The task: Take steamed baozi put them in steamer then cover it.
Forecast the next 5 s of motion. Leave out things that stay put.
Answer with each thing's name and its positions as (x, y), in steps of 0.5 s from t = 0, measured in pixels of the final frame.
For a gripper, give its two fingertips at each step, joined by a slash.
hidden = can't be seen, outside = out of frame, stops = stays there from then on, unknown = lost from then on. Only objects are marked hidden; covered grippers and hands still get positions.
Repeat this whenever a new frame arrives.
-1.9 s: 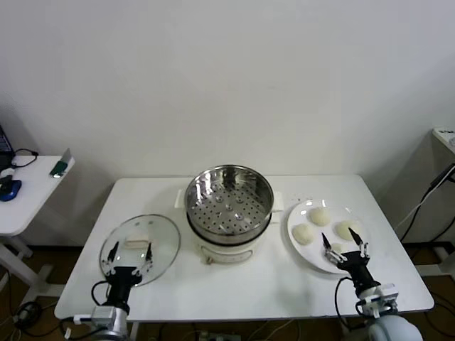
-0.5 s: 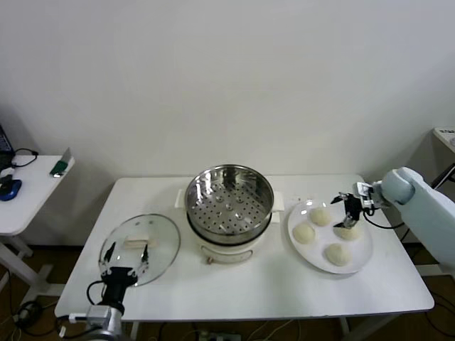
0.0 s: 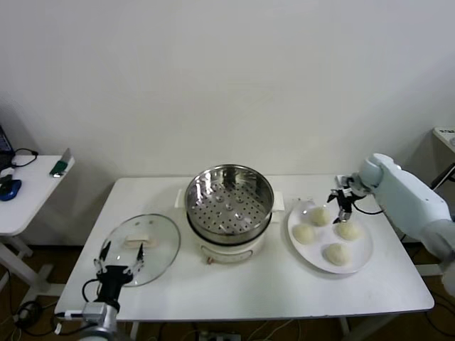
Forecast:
white baozi: (320, 216) (318, 216) (312, 200) (306, 184) (299, 168) (266, 173) (233, 179) (230, 191) stops
robot's left gripper: (110, 241)/(141, 243) (107, 242)/(138, 243) (105, 243)/(137, 245) (101, 246)/(133, 246) (102, 249)/(134, 249) (100, 250)/(132, 250) (99, 249)/(131, 249) (97, 252)/(130, 252) (99, 252)/(131, 253) (100, 251)/(133, 253) (104, 251)/(136, 252)
robot's right gripper: (330, 203)/(335, 225) (321, 207)/(326, 227) (321, 209)/(326, 225) (321, 200)/(327, 216) (295, 161)/(308, 176) (249, 157)/(268, 165) (225, 178)/(245, 180) (221, 191)/(243, 191) (221, 186)/(245, 186) (236, 164)/(261, 172) (293, 174)/(307, 196)

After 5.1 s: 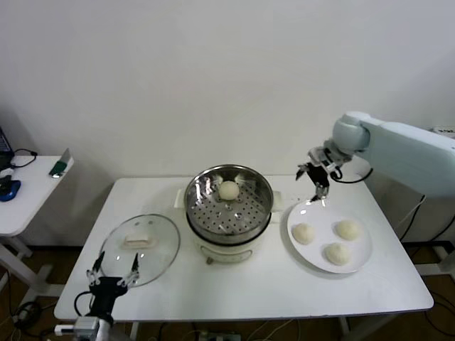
white baozi: (304, 233) (304, 233) (304, 233) (303, 233) (304, 228) (293, 210) (261, 181) (237, 171) (223, 189) (210, 207) (207, 211)
robot's right gripper: (300, 182)/(312, 204) (312, 211)/(320, 233) (309, 223)/(315, 244) (303, 225)/(309, 245) (304, 224)/(309, 243) (306, 198)/(311, 216) (275, 155)/(278, 174) (229, 167)/(233, 186) (210, 196)/(215, 215) (208, 198)/(214, 220) (231, 182)/(237, 204)

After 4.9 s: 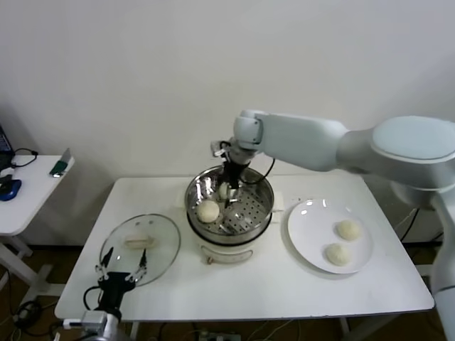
white baozi: (338, 254) (338, 254) (338, 254) (338, 254) (337, 253) (332, 246) (316, 212) (292, 195) (254, 204) (236, 218) (233, 225)
robot's left gripper: (111, 247)/(143, 249) (110, 248)/(141, 250) (106, 252)/(138, 253) (105, 255)/(138, 256) (102, 258)/(135, 259) (101, 258)/(134, 258) (102, 257)/(134, 258) (100, 259)/(133, 259) (98, 262)/(132, 262) stops
robot's right gripper: (222, 186)/(228, 208) (276, 184)/(284, 208) (326, 219)/(334, 244) (340, 240)/(349, 265) (335, 242)/(344, 266) (335, 245)/(343, 265) (320, 219)/(334, 236) (283, 179)/(305, 188) (241, 196)/(264, 197) (226, 223)/(249, 221) (221, 229)/(249, 226)

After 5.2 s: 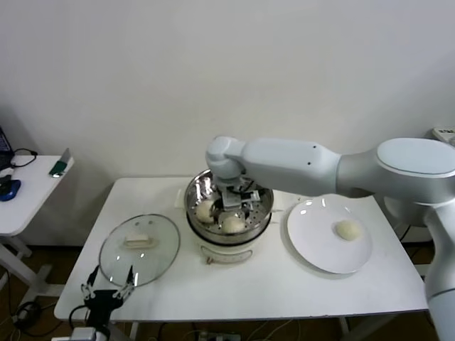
white baozi: (348, 229) (348, 229) (348, 229) (348, 229) (348, 229) (348, 229) (344, 222) (324, 205) (280, 177) (254, 180) (248, 199)
robot's left gripper: (97, 265)/(130, 265) (99, 262)/(132, 262) (104, 262)/(136, 263) (106, 263)/(138, 264) (103, 268)/(136, 268) (103, 269)/(135, 270) (102, 269)/(135, 269) (107, 264)/(139, 264) (115, 257)/(147, 259) stops
robot's right gripper: (221, 224)/(248, 221) (236, 190)/(263, 197) (295, 174)/(309, 195) (343, 202)/(352, 225) (353, 218)/(361, 240) (348, 219)/(356, 241) (347, 222)/(354, 240) (333, 195)/(338, 212) (288, 155)/(291, 173) (254, 173)/(257, 191) (251, 195)/(254, 213)

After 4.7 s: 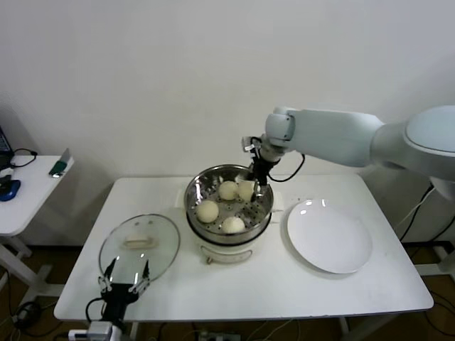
white baozi: (247, 190) (248, 206) stops
robot's left gripper: (115, 258)/(147, 259) (114, 257)/(145, 258) (113, 256)/(145, 258) (111, 256)/(143, 257) (109, 249)/(142, 251) (108, 246)/(141, 250) (105, 236)/(135, 247) (126, 235)/(139, 252) (133, 229)/(138, 246) (133, 219)/(137, 235) (137, 221)/(139, 230)
robot's right gripper: (251, 183)/(254, 201) (251, 197)/(255, 217) (250, 190)/(254, 211) (253, 164)/(254, 187) (264, 155)/(256, 178) (289, 150)/(271, 167) (317, 169)/(294, 178) (341, 193)/(316, 199) (340, 202)/(316, 208) (336, 209)/(312, 214) (335, 212)/(311, 219)

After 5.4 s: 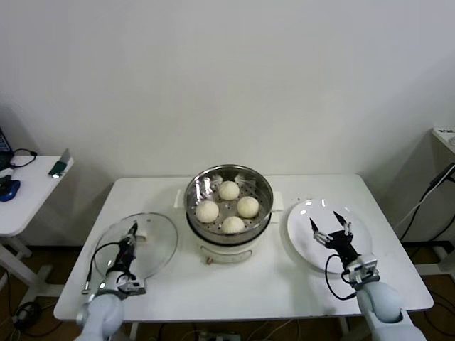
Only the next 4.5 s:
glass lid with cream handle: (136, 247) (133, 233) (130, 219) (146, 207) (190, 200) (220, 198) (230, 198) stops
robot's left gripper: (137, 223)/(137, 225) (122, 217)/(122, 219) (106, 202)/(107, 203) (141, 176)/(142, 178) (187, 170)/(188, 172) (221, 168)/(222, 170) (231, 170)/(231, 172) stops
robot's right gripper: (334, 213)/(310, 219) (335, 211)/(311, 218) (332, 208)/(309, 215) (328, 204)/(305, 212) (331, 204)/(308, 212) (334, 205)/(311, 212) stops

